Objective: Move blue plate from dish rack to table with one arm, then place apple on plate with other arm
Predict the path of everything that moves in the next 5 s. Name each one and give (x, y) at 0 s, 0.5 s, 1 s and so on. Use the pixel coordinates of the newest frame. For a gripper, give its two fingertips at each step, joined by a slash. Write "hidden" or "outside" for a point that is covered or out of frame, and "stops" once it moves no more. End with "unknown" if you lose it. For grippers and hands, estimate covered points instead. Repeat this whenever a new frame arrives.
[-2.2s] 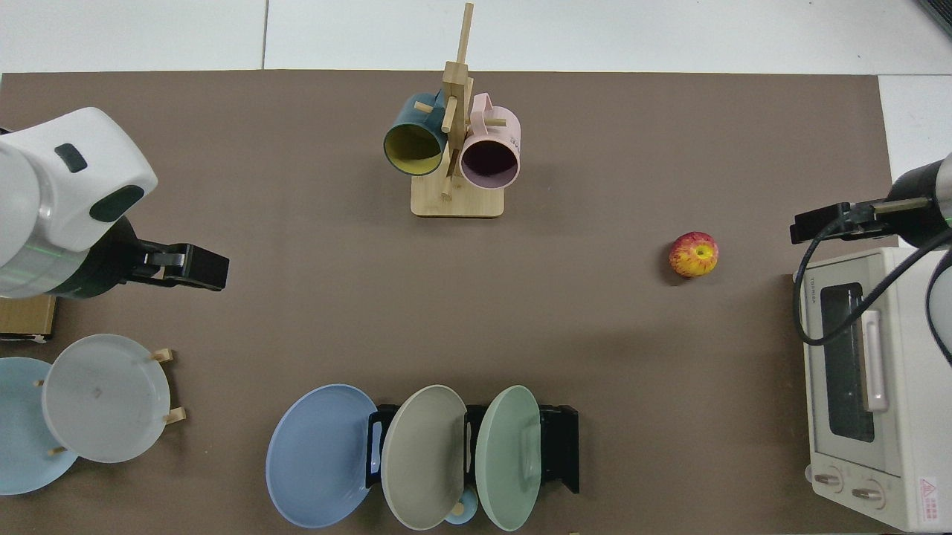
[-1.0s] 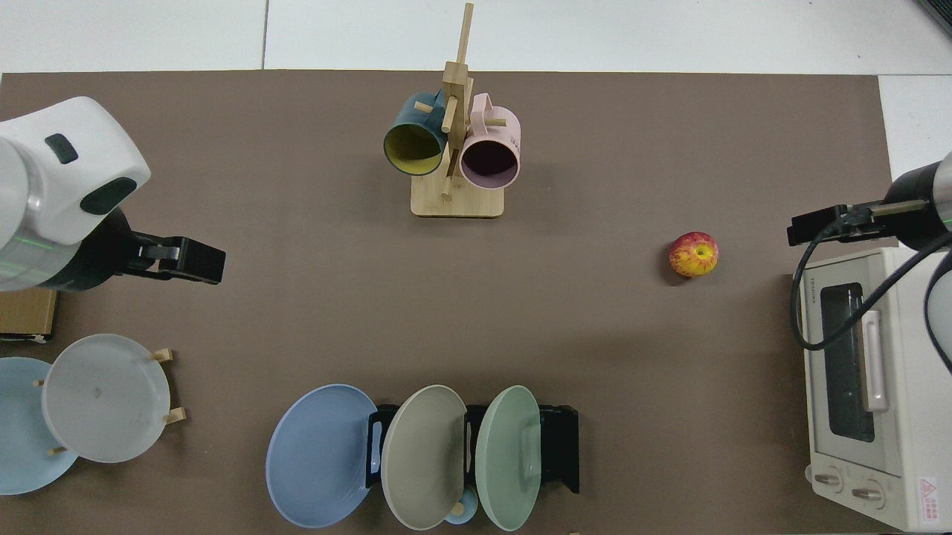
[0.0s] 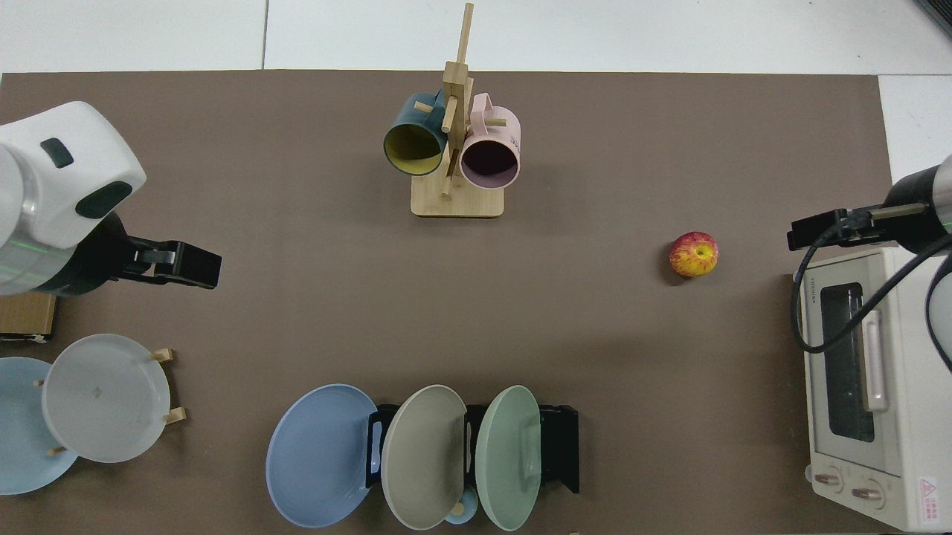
blue plate: (323, 455) (323, 455) (323, 455) (323, 455) (323, 455) (327, 456) (319, 447) (302, 416) (300, 366) (345, 318) (393, 296)
left gripper: (220, 263)/(216, 282) (225, 274)/(221, 293) (283, 386)/(280, 400) (314, 434)/(311, 446) (324, 446)/(318, 459) (335, 453)/(329, 467) (325, 447)/(319, 460) (302, 419)/(296, 432) (286, 368)/(282, 381) (314, 314)/(312, 325) (364, 295)/(362, 304)
right gripper: (791, 224)/(790, 247) (792, 224)/(790, 247) (797, 222)/(796, 244) (760, 206)/(762, 228) (711, 195)/(714, 217) (680, 210)/(686, 232) (681, 223)/(686, 250) (683, 237)/(687, 270) stops

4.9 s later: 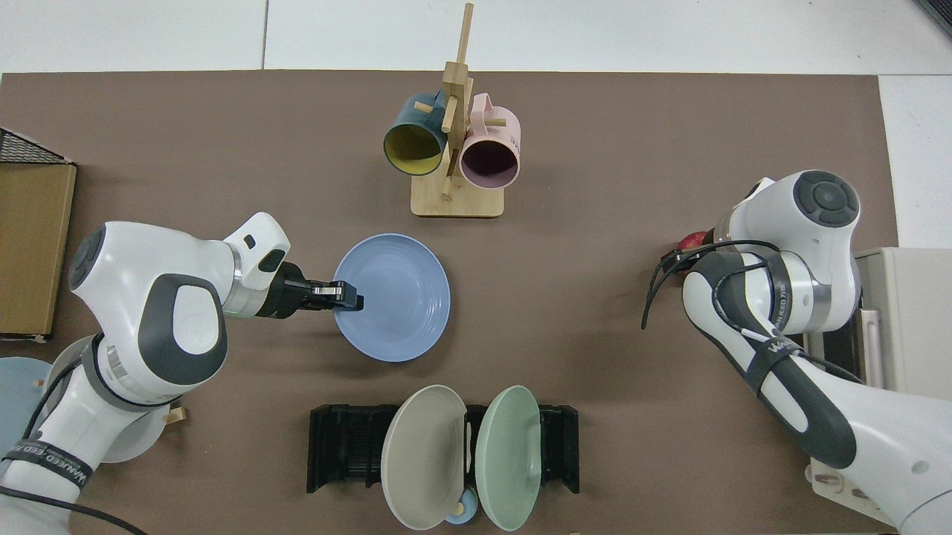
blue plate: (391, 297) (403, 293) (425, 296) stops
red-yellow apple: (696, 254) (702, 245) (712, 222) (680, 226) (611, 243) (578, 253) hidden hidden hidden hidden hidden
left gripper: (361, 296)/(360, 305) (373, 292)/(370, 301) (371, 288)/(368, 297) (281, 281)/(277, 296) (231, 271)/(227, 288) (219, 269)/(215, 287) (206, 268)/(201, 286) (198, 266)/(193, 284) stops
right gripper: (687, 238)/(690, 272) (692, 229)/(695, 263) (699, 207)/(705, 241) (666, 211)/(672, 245) (598, 228)/(605, 263) (565, 238)/(572, 272) (465, 254)/(473, 288) (426, 260)/(435, 294) (406, 284)/(415, 320) (406, 290)/(415, 325) (405, 285)/(415, 328)

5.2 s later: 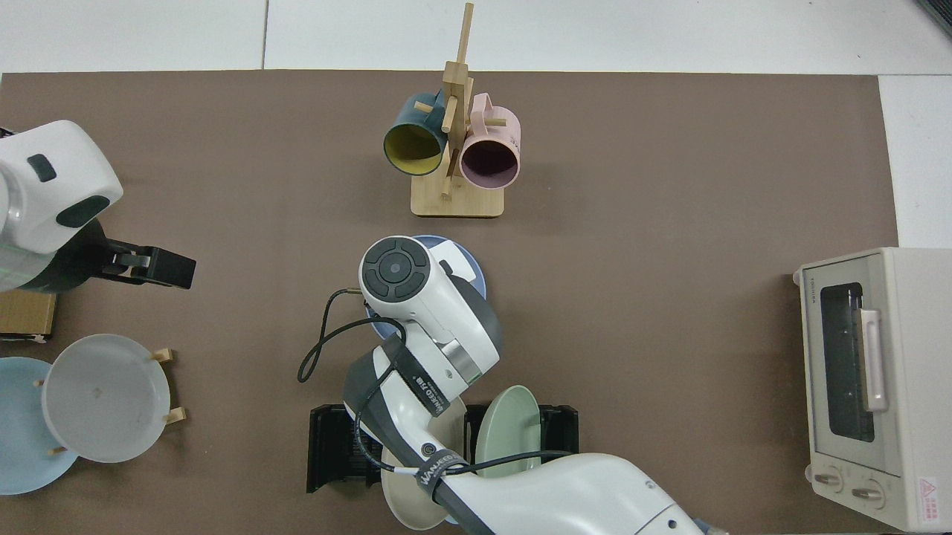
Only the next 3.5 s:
right gripper: (405, 284)/(415, 328) (387, 263)/(396, 295) (440, 212)/(443, 236) (539, 195)/(541, 218) (649, 184)/(651, 205) (760, 178)/(761, 197) (797, 205)/(796, 224) (800, 222)/(799, 242)

